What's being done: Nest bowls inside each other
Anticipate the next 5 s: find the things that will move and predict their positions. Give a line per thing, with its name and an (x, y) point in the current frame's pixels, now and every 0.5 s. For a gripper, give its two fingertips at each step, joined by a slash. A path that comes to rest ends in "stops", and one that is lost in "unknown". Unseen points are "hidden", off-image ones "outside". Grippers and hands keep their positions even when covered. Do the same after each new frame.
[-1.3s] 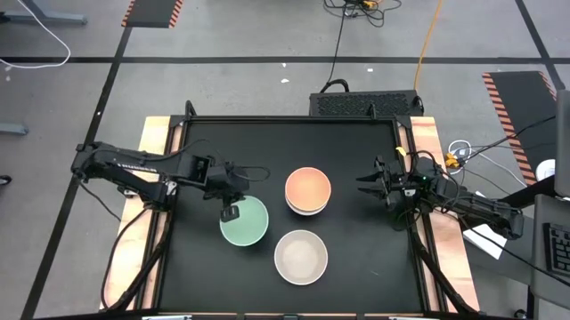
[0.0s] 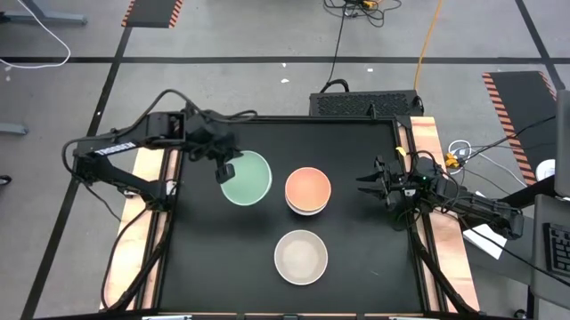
green bowl: (246, 178) (264, 177) (282, 177) (299, 177) (303, 178) (304, 173) (304, 175) (304, 179) (304, 183) (305, 188) (307, 190)
left gripper: (226, 165)/(228, 170) (246, 164)/(247, 168) (265, 162)/(267, 167) (283, 160)/(285, 165) (287, 160)/(289, 164) (288, 156)/(290, 160) (290, 157)/(292, 162) (293, 161)/(295, 165) (295, 164)/(297, 169) (297, 172)/(298, 176) (299, 173)/(301, 179)

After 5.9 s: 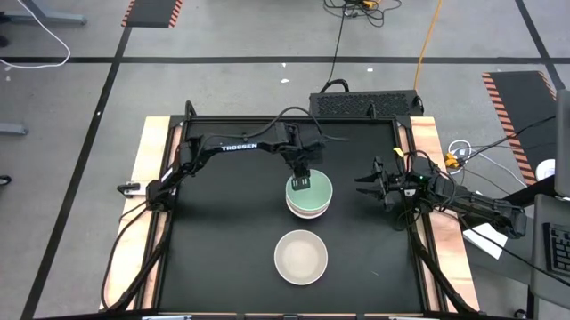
left gripper: (298, 171)/(301, 183) (297, 168)/(301, 183) (290, 161)/(294, 175) (269, 163)/(273, 178) (293, 161)/(291, 178) (256, 161)/(253, 178) (240, 173)/(239, 188) (235, 174)/(234, 189) (233, 175)/(232, 190) (231, 177)/(230, 192) (230, 180)/(228, 194)

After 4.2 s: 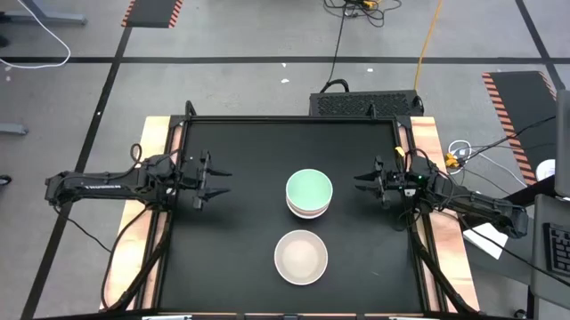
left gripper: (232, 175)/(231, 190) (231, 178)/(229, 193) (229, 181)/(227, 195) (228, 184)/(226, 197) (229, 185)/(226, 198) stops
right gripper: (354, 177)/(354, 187) (354, 177)/(354, 187) (354, 177)/(354, 187) (354, 177)/(354, 187) (354, 177)/(354, 187) (354, 178)/(355, 188) (349, 182)/(351, 192) (337, 187)/(338, 197) (324, 192)/(327, 204) (322, 192)/(324, 204) (323, 199)/(327, 211)

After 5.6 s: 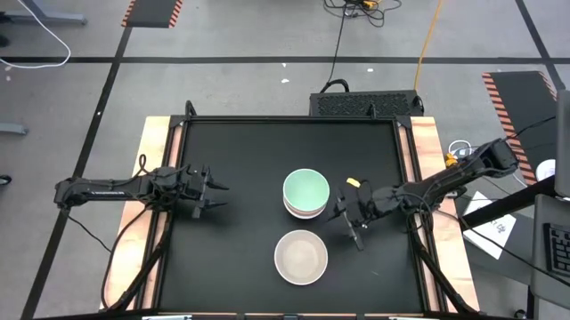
beige bowl: (301, 257) (301, 257) (301, 257) (301, 257) (300, 258) (298, 260) (298, 260) (298, 260) (298, 260) (300, 259) (293, 266)
right gripper: (328, 220)/(336, 232) (327, 224)/(335, 236) (326, 228)/(334, 241) (324, 233)/(331, 245) (316, 237)/(322, 251) (313, 238)/(320, 251) (313, 238)/(320, 250) (313, 238)/(320, 248) (312, 237)/(318, 249) (311, 243)/(317, 255) (311, 250)/(314, 258)

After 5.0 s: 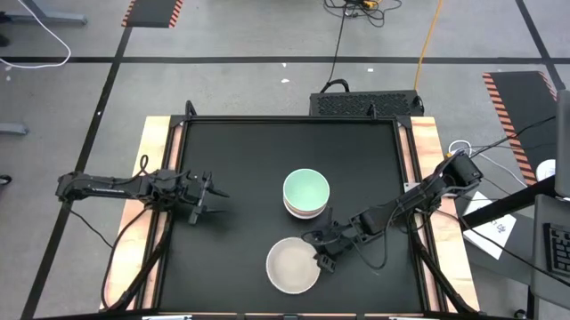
beige bowl: (293, 266) (302, 277) (316, 274) (332, 267) (337, 268) (334, 271) (335, 272) (334, 274) stops
right gripper: (311, 250)/(314, 258) (312, 253)/(315, 257) (325, 250)/(327, 254) (340, 246)/(342, 250) (343, 246)/(346, 251) (339, 249)/(342, 253) (339, 249)/(342, 254) (338, 249)/(342, 255) (337, 248)/(342, 257) (339, 245)/(346, 257) (343, 240)/(350, 254)

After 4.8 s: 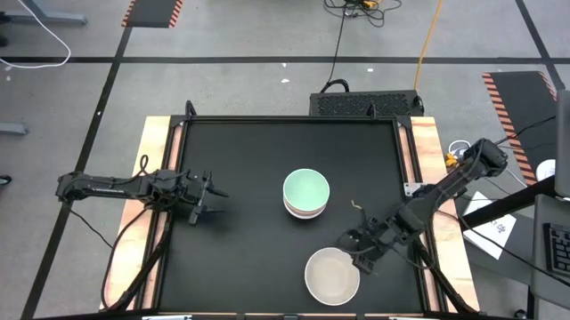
beige bowl: (332, 276) (332, 276) (332, 276) (332, 276) (332, 276) (332, 276) (332, 276) (334, 275) (334, 272) (331, 252) (333, 216)
right gripper: (344, 244)/(352, 256) (341, 235)/(346, 250) (336, 245)/(336, 259) (337, 245)/(342, 259) (342, 245)/(349, 257) (343, 248)/(350, 258) (344, 253)/(347, 258) (343, 252)/(346, 257) (343, 248)/(345, 252) (342, 229)/(344, 233) (345, 194)/(347, 198)

